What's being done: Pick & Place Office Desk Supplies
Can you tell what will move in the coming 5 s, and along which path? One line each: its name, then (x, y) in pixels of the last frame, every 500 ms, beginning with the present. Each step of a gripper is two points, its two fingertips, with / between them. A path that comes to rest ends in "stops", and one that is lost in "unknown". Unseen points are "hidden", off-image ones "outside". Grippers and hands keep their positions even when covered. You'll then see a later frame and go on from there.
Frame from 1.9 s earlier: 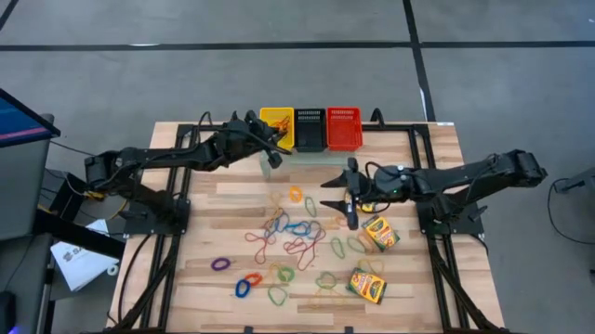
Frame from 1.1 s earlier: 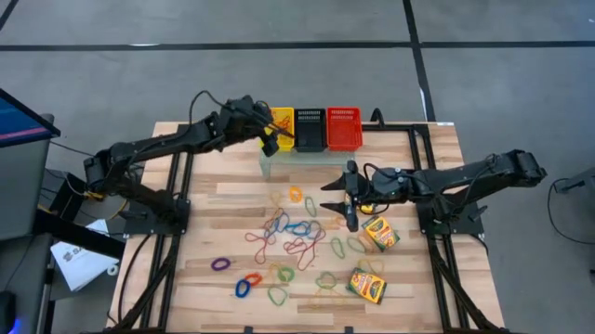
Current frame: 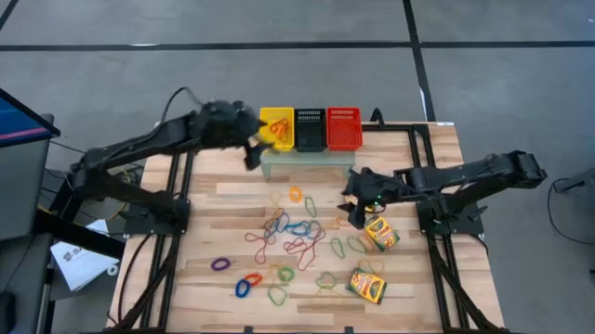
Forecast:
orange rubber band: (344, 222) (344, 222) (344, 222) (344, 222) (340, 214) (320, 202) (313, 202) (306, 201) (299, 200) (283, 164) (274, 133)
robot's left gripper: (267, 126)/(273, 144) (256, 175)/(259, 195) (253, 188)/(255, 206) (253, 188)/(255, 206) (252, 187)/(254, 205) (266, 185)/(268, 203) (296, 188)/(297, 209) (300, 191)/(301, 207) (300, 199)/(300, 199) (282, 166)/(282, 166) (270, 130)/(270, 130)
robot's right gripper: (338, 207)/(342, 195) (348, 221)/(352, 209) (355, 226)/(359, 214) (356, 221)/(356, 221) (345, 208)/(345, 208) (317, 195)/(317, 195) (299, 194)/(299, 194) (299, 196)/(299, 196) (299, 197)/(299, 197) (337, 186)/(338, 177) (381, 175)/(381, 171)

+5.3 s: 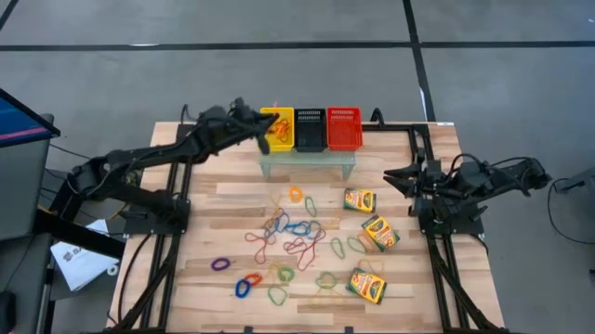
robot's left gripper: (279, 114)/(279, 114) (280, 117)/(284, 123) (269, 115)/(278, 129) (273, 112)/(279, 126) (274, 114)/(280, 129) (287, 154)/(288, 173) (296, 189)/(295, 208) (294, 205)/(295, 221) (244, 190)/(244, 203) (223, 189)/(223, 199) (224, 189)/(223, 199)
robot's right gripper: (384, 177)/(384, 173) (383, 179)/(383, 174) (382, 179)/(383, 175) (381, 182)/(382, 177) (404, 165)/(405, 161) (382, 190)/(382, 186) (382, 193)/(381, 189) (369, 186)/(372, 180) (361, 223)/(362, 214) (360, 233)/(360, 224) (362, 237)/(361, 230)

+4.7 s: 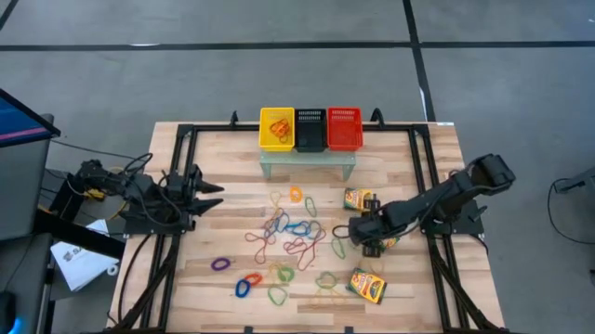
orange rubber band: hidden hidden hidden hidden (318, 188) (311, 186) (311, 186) (303, 170) (282, 131) stops
robot's left gripper: (224, 190)/(223, 200) (224, 189)/(223, 199) (224, 189)/(223, 198) (248, 182)/(252, 195) (296, 182)/(300, 202) (314, 179)/(317, 198) (315, 184)/(315, 186) (306, 173)/(306, 173) (279, 121)/(279, 121) (278, 119)/(279, 120) (272, 117)/(280, 130)
robot's right gripper: (361, 237)/(361, 228) (361, 235)/(361, 234) (355, 221)/(355, 221) (338, 192)/(338, 192) (317, 183)/(317, 183) (312, 183)/(312, 183) (311, 185)/(311, 185) (325, 179)/(327, 169) (359, 175)/(363, 162) (364, 172)/(370, 160) (363, 174)/(370, 159)

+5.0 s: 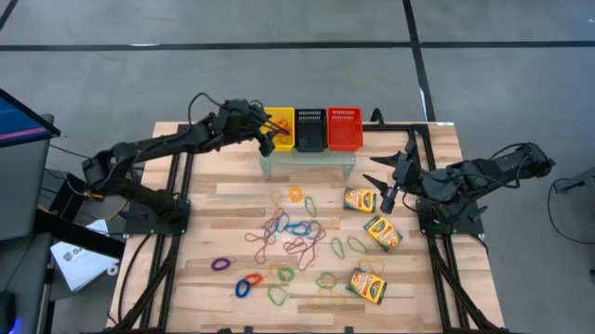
robot's left gripper: (272, 117)/(280, 130) (263, 154)/(267, 169) (281, 182)/(285, 199) (297, 185)/(300, 200) (290, 192)/(293, 207) (275, 190)/(283, 202) (272, 200)/(281, 212) (293, 228)/(294, 245) (287, 232)/(288, 249) (264, 245)/(266, 263) (252, 247)/(253, 265)
robot's right gripper: (363, 174)/(370, 159) (380, 169)/(386, 155) (381, 175)/(387, 164) (379, 181)/(384, 170) (379, 183)/(384, 172) (379, 183)/(384, 172) (379, 183)/(384, 172) (374, 192)/(378, 181) (348, 218)/(351, 207) (335, 229)/(339, 216) (351, 244)/(356, 232)

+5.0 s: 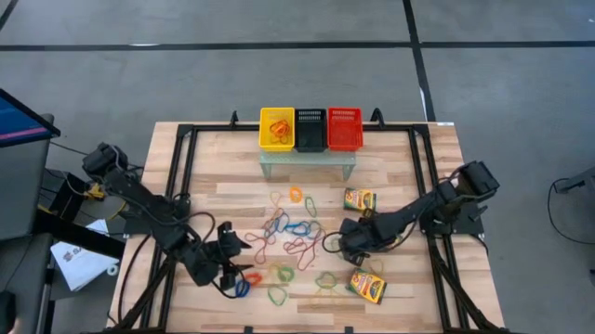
green rubber band: hidden hidden hidden hidden (305, 199) (291, 188) (287, 188) (287, 190) (287, 193) (277, 173) (271, 136)
robot's left gripper: (252, 247)/(253, 265) (253, 240)/(254, 258) (247, 233)/(249, 251) (245, 226)/(248, 244) (255, 209)/(258, 228) (269, 190)/(270, 208) (283, 184)/(284, 202) (292, 188)/(293, 202) (292, 190)/(292, 191) (283, 182)/(283, 182) (277, 134)/(277, 134)
robot's right gripper: (351, 244)/(356, 232) (353, 240)/(358, 229) (350, 228)/(354, 218) (350, 221)/(351, 221) (312, 196)/(312, 196) (292, 181)/(292, 181) (290, 185)/(290, 185) (290, 187)/(290, 187) (290, 189)/(290, 188) (288, 196)/(294, 181) (290, 195)/(293, 185)

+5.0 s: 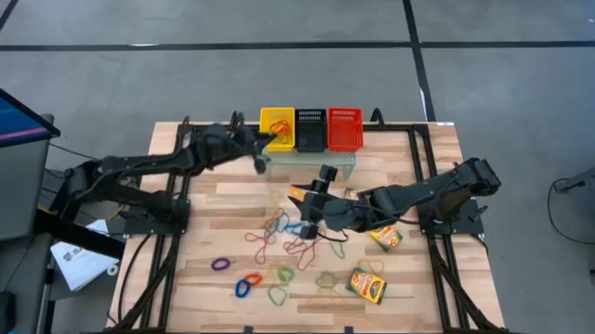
green rubber band: (271, 136) (278, 126) (278, 125) (278, 132) (278, 135) stops
robot's left gripper: (277, 134)/(277, 134) (283, 125)/(283, 125) (281, 120)/(285, 129) (278, 116)/(284, 129) (276, 119)/(282, 132) (270, 113)/(276, 127) (244, 128)/(249, 143) (241, 184)/(238, 200) (243, 210)/(238, 225) stops
robot's right gripper: (290, 195)/(293, 185) (304, 184)/(304, 183) (304, 186)/(305, 182) (305, 187)/(306, 183) (308, 187)/(309, 183) (315, 182)/(317, 179) (349, 162)/(351, 158) (341, 194)/(345, 188) (340, 235)/(346, 224) (340, 245)/(348, 234) (338, 246)/(346, 237)

